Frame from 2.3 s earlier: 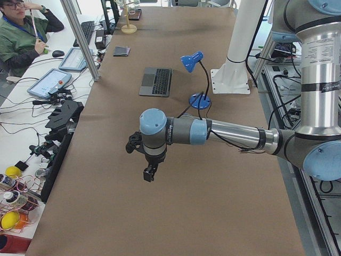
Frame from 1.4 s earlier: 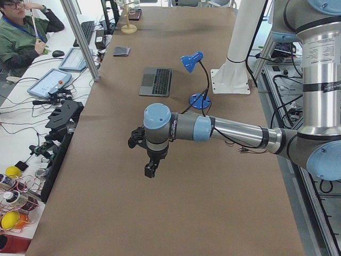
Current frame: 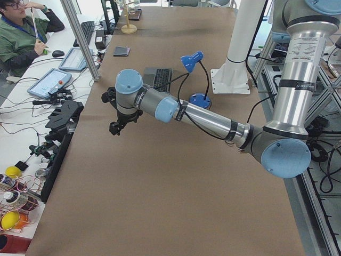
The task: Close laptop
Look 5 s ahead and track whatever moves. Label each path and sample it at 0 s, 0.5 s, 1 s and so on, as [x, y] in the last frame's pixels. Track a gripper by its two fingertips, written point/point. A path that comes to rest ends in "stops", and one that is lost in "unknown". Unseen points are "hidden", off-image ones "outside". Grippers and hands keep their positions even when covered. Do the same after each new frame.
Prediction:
robot's left gripper: [119, 133]/[134, 122] [133, 115]/[144, 103] [148, 99]/[155, 86] [161, 89]/[165, 75] [170, 83]/[171, 75] [177, 75]/[177, 75] stops
robot's right gripper: [172, 8]/[170, 4] [172, 12]/[170, 10] [174, 15]/[174, 14] [179, 22]/[179, 20] [184, 26]/[185, 25] [187, 31]/[187, 31] [191, 38]/[191, 38] [191, 43]/[191, 43] [190, 45]/[190, 45] [187, 49]/[187, 49] [182, 50]/[182, 50]

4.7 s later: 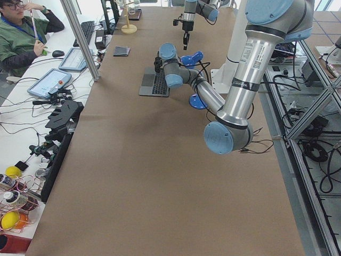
robot's left gripper: [177, 74]/[177, 74] [177, 73]/[177, 73] [178, 72]/[178, 72] [177, 73]/[177, 73] [174, 74]/[174, 74] [167, 75]/[167, 75] [161, 75]/[161, 75] [155, 77]/[155, 77] [150, 80]/[150, 80] [146, 83]/[146, 83] [144, 86]/[144, 86]
robot's right gripper: [185, 50]/[185, 50] [180, 50]/[180, 50] [177, 50]/[177, 50] [176, 50]/[176, 50] [173, 51]/[173, 51] [170, 51]/[170, 51] [165, 50]/[165, 50] [159, 51]/[159, 51] [156, 54]/[156, 54] [154, 58]/[154, 58] [151, 61]/[151, 61]

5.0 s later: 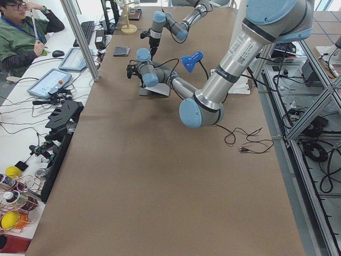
robot's left gripper: [144, 85]/[144, 85] [145, 89]/[145, 89] [146, 91]/[146, 91] [145, 82]/[145, 82] [143, 91]/[144, 88] [134, 124]/[142, 112] [136, 161]/[146, 146] [145, 177]/[154, 160] [149, 180]/[157, 163] [148, 177]/[156, 160] [149, 177]/[157, 160]
robot's right gripper: [151, 61]/[151, 61] [150, 66]/[150, 66] [150, 68]/[150, 68] [148, 60]/[148, 60] [150, 41]/[151, 40] [161, 22]/[162, 17] [172, 5]/[172, 1] [180, 4]/[180, 0] [183, 5]/[183, 1] stops

